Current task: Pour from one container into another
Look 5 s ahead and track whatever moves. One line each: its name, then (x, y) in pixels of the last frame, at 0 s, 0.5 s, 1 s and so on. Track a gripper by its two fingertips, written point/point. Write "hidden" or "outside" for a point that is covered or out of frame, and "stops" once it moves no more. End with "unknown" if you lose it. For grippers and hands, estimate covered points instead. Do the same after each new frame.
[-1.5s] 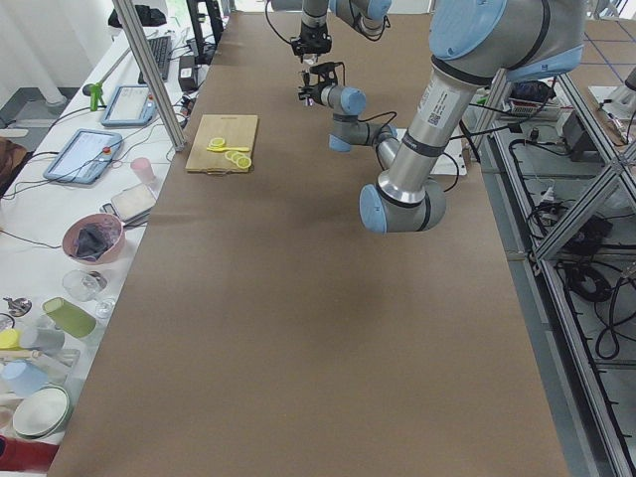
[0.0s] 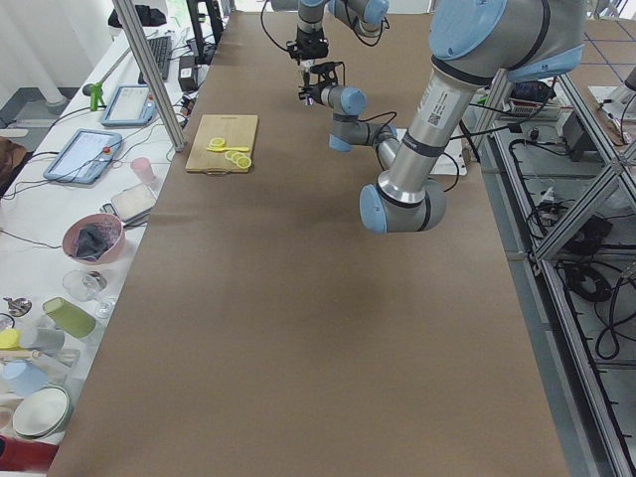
steel jigger: (307, 88) (307, 88) (308, 88) (308, 87) (308, 87) (308, 87) (308, 87) (308, 87) (308, 87) (294, 96) (281, 105)
small clear glass beaker: (307, 64) (307, 63) (306, 62) (306, 61) (305, 59) (305, 58) (305, 55) (304, 53) (304, 46) (300, 36) (297, 26)
robot's left gripper: (301, 89)/(306, 87) (302, 88)/(307, 87) (302, 88)/(307, 87) (303, 89)/(307, 87) (303, 89)/(307, 87) (303, 89)/(307, 88) (303, 89)/(307, 88) (303, 89)/(307, 88) (303, 90)/(307, 88) (301, 90)/(306, 89) (286, 94)/(291, 92)
robot's right gripper: (314, 66)/(302, 67) (314, 66)/(301, 68) (313, 66)/(301, 67) (313, 63)/(301, 65) (312, 61)/(300, 63) (311, 58)/(299, 60) (311, 57)/(298, 59) (310, 55)/(298, 57) (311, 51)/(299, 52) (308, 44)/(295, 45) (304, 35)/(292, 34)

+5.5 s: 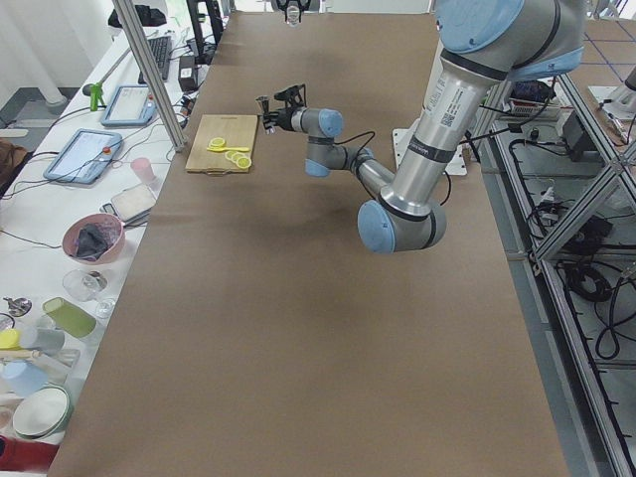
steel jigger: (266, 114) (259, 135) (253, 155) (246, 175) (248, 169) (252, 168) (259, 181) (266, 194) (271, 203) stops
small clear glass beaker: (293, 16) (290, 15) (287, 13) (284, 12) (282, 11) (281, 12) (281, 20) (280, 27) (283, 35) (293, 44) (300, 53)
robot's left gripper: (258, 120)/(262, 118) (243, 147)/(247, 144) (239, 165)/(242, 162) (238, 182)/(241, 178) (239, 179)/(241, 175) (245, 172)/(247, 168) (261, 183)/(262, 178) (264, 198)/(264, 194) (264, 211)/(264, 207) stops
robot's right gripper: (303, 26)/(291, 26) (299, 20)/(287, 19) (294, 18)/(284, 17) (293, 22)/(283, 21) (291, 22)/(282, 21) (289, 21)/(280, 20) (287, 29)/(278, 27) (286, 38)/(277, 35) (288, 46)/(279, 43) (298, 54)/(289, 51) (306, 64)/(297, 61)

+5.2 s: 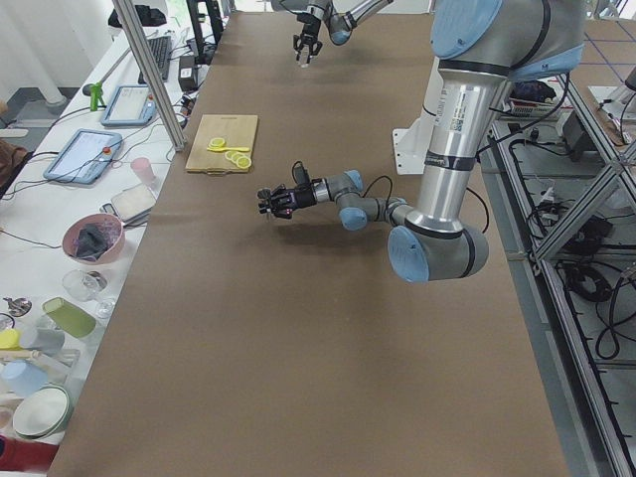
small clear glass beaker: (304, 58) (308, 64) (312, 71) (309, 72) (307, 74) (306, 75) stops
robot's left gripper: (260, 211)/(260, 206) (261, 212)/(261, 207) (262, 214)/(262, 210) (265, 215)/(264, 210) (265, 217)/(264, 213) (265, 217)/(264, 212) (265, 215)/(264, 211) (266, 216)/(264, 210) (266, 217)/(264, 209) (269, 221)/(266, 203) (271, 220)/(267, 200)
robot's right gripper: (309, 67)/(301, 65) (317, 75)/(308, 73) (318, 80)/(309, 78) (316, 81)/(307, 79) (314, 83)/(304, 81) (312, 83)/(303, 81) (312, 83)/(303, 81) (315, 83)/(300, 80) (317, 82)/(299, 78) (313, 76)/(296, 72) (306, 54)/(289, 50)

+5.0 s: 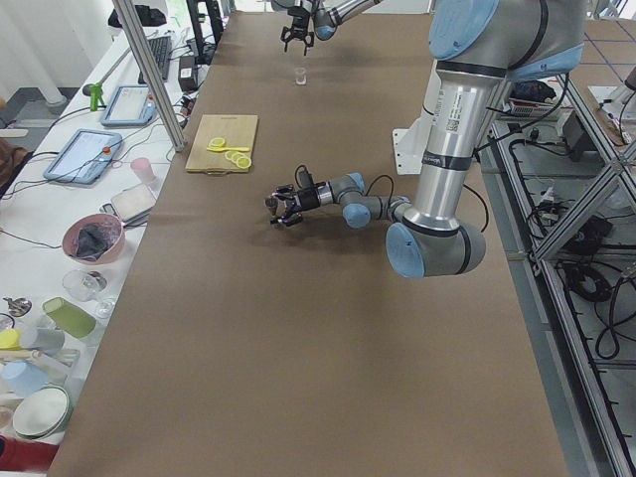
robot's left gripper: (271, 220)/(267, 201) (276, 216)/(272, 197) (281, 216)/(277, 196) (296, 207)/(294, 186) (309, 192)/(309, 171) (299, 180)/(299, 160) (269, 168)/(269, 150) (238, 162)/(242, 146) (228, 194)/(234, 177) (233, 244)/(238, 221) (256, 294)/(256, 266)
robot's right gripper: (306, 55)/(289, 52) (308, 36)/(293, 34) (306, 26)/(295, 23) (303, 21)/(298, 15) (307, 13)/(304, 5) (314, 14)/(316, 5) stops

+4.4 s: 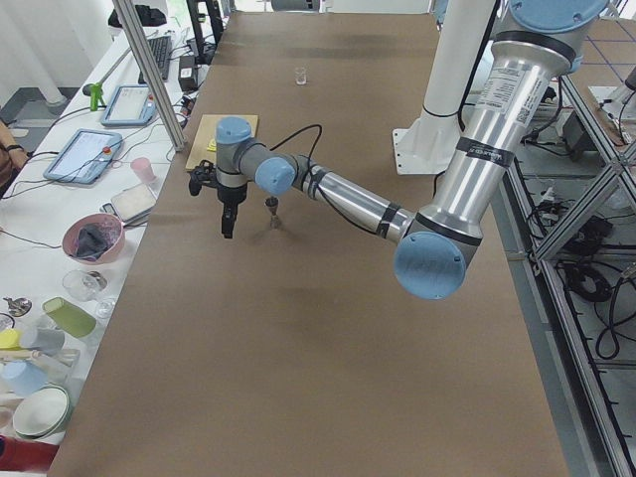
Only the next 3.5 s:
robot's left gripper: (228, 235)/(234, 213) (252, 286)/(254, 259) (271, 334)/(271, 300) (275, 355)/(274, 318) (271, 353)/(270, 316) stops

